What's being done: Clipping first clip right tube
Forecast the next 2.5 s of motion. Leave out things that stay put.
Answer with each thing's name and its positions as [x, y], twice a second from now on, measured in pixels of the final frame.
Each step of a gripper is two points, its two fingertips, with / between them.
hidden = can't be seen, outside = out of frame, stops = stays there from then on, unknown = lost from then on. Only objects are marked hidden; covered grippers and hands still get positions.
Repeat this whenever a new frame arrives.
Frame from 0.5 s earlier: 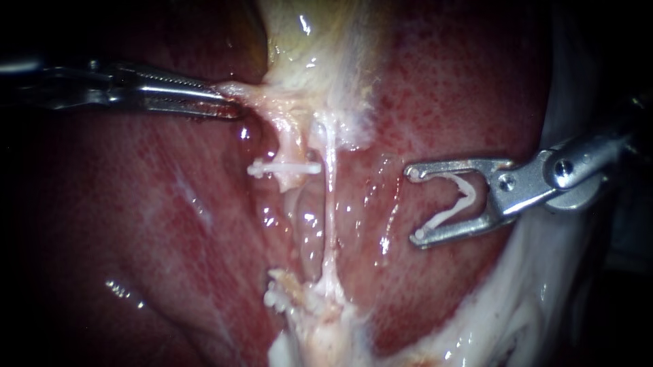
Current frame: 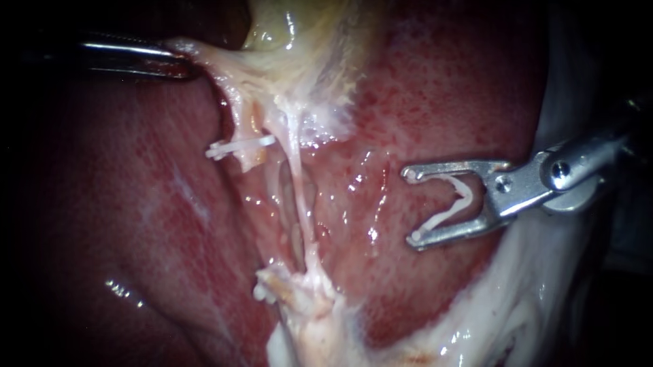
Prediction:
white surgical clip: [442, 204] [386, 240] [346, 242] [314, 251] [308, 271] [306, 261]
right gripper: [402, 173]/[408, 243] [348, 211]/[348, 275] [314, 219]/[309, 274] [285, 229]/[279, 282] [268, 252]/[272, 308] [267, 261]/[271, 275]

